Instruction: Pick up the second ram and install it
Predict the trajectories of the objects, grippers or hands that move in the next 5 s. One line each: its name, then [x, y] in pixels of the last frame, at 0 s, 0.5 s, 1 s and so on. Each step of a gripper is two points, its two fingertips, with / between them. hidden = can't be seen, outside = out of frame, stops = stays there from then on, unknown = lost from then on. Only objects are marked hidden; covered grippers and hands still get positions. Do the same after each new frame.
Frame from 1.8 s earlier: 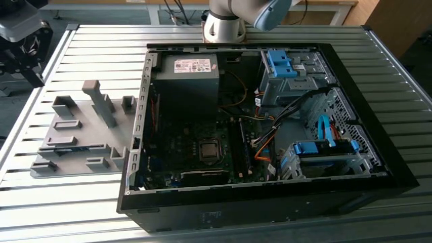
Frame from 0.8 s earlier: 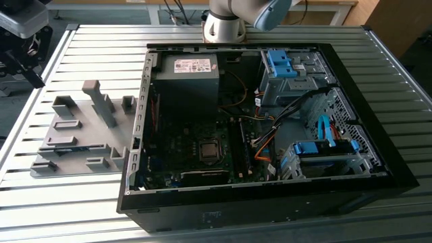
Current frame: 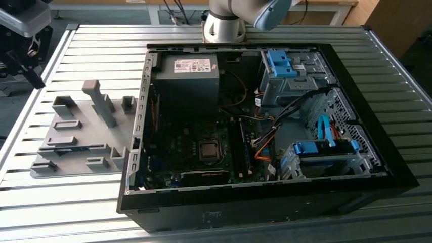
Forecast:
gripper: [42, 87]/[42, 87] [45, 87]/[39, 90] [46, 87]/[39, 92] [48, 85]/[34, 95] [44, 86]/[29, 96] [44, 87]/[30, 98] [44, 89]/[32, 100] [44, 90]/[33, 101] [44, 91]/[35, 103] [44, 93]/[35, 105] [40, 95]/[32, 107]

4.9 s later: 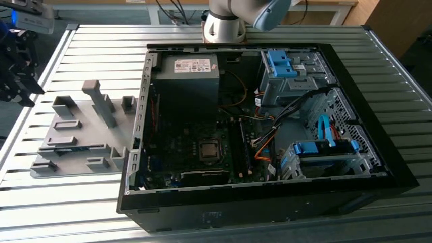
gripper: [40, 95]/[31, 107] [40, 98]/[33, 110] [42, 103]/[35, 115] [44, 107]/[37, 119] [45, 110]/[39, 122] [47, 114]/[41, 126] [49, 118]/[43, 130] [49, 118]/[43, 130] [51, 120]/[45, 132] [53, 123]/[48, 134] [55, 125]/[50, 137]

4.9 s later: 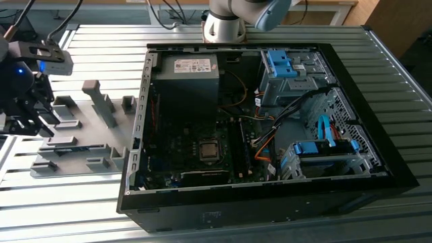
gripper: [55, 125]/[49, 136] [56, 128]/[52, 139] [57, 129]/[52, 140] [59, 131]/[54, 143] [60, 133]/[56, 145] [61, 135]/[57, 146] [63, 137]/[59, 148] [65, 138]/[61, 150] [66, 140]/[62, 151] stops

